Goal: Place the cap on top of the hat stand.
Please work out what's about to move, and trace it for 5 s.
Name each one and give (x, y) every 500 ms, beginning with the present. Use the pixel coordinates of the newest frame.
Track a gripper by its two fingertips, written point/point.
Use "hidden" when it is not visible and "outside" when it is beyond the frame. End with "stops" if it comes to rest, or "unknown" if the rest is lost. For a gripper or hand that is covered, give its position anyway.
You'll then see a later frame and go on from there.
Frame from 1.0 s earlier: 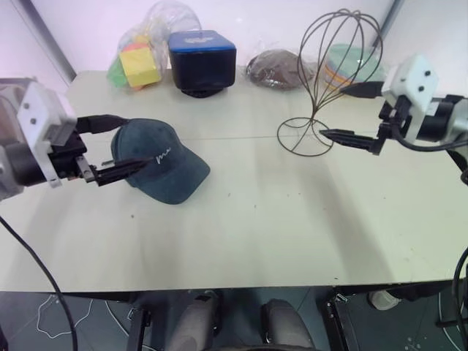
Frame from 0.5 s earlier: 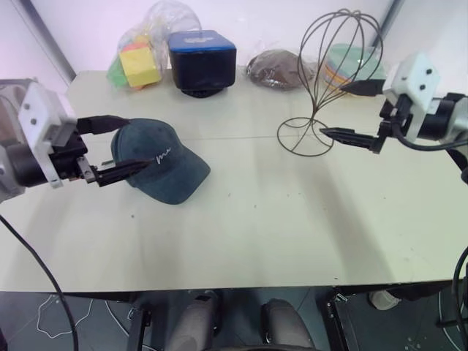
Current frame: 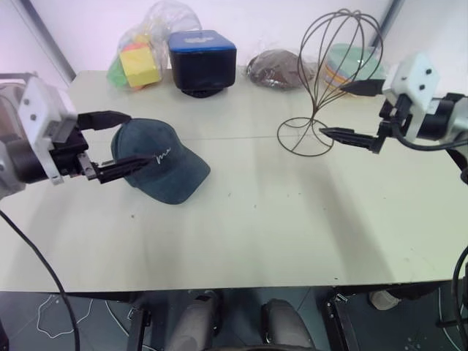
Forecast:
dark teal baseball cap: (159, 160) (159, 160) (159, 160) (159, 160) (159, 160) (159, 160) (158, 158) (155, 152) (156, 152) (148, 139) (138, 83)
left gripper: (132, 118)/(156, 156) (133, 117)/(156, 156) (171, 146)/(188, 186) (174, 175)/(194, 203) (180, 189)/(185, 216) (172, 180)/(178, 204) (172, 179)/(176, 196) (172, 185)/(175, 189) (165, 186)/(168, 188) (143, 172)/(146, 175) (129, 127)/(133, 130)
right gripper: (339, 88)/(319, 130) (339, 88)/(319, 130) (334, 95)/(314, 136) (331, 97)/(310, 137) (326, 99)/(306, 140) (325, 98)/(305, 138) (326, 97)/(306, 137) (328, 93)/(308, 135) (328, 91)/(309, 134) (328, 91)/(309, 133) (351, 89)/(330, 129)

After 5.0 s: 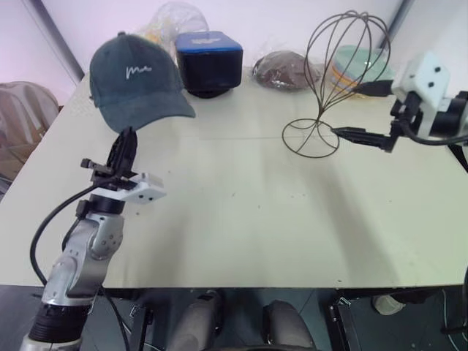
dark teal baseball cap: (138, 83) (163, 29) (211, 3) (261, 0) (292, 0) (324, 0) (350, 5) (353, 31) (347, 66) (344, 71) (342, 62)
left gripper: (129, 127)/(133, 130) (144, 75)/(148, 79) (181, 43)/(186, 47) (226, 29)/(230, 32) (256, 9)/(259, 13) (290, 15)/(293, 19) (316, 20)/(319, 25) (322, 60)/(324, 63) (319, 110)/(321, 114) (319, 108)/(327, 143) (288, 120)/(301, 156)
right gripper: (351, 89)/(330, 129) (391, 78)/(364, 118) (417, 78)/(380, 113) (435, 81)/(387, 108) (433, 93)/(385, 116) (445, 88)/(394, 111) (449, 97)/(398, 119) (455, 100)/(403, 122) (457, 101)/(405, 123) (457, 100)/(406, 122) (448, 97)/(399, 121)

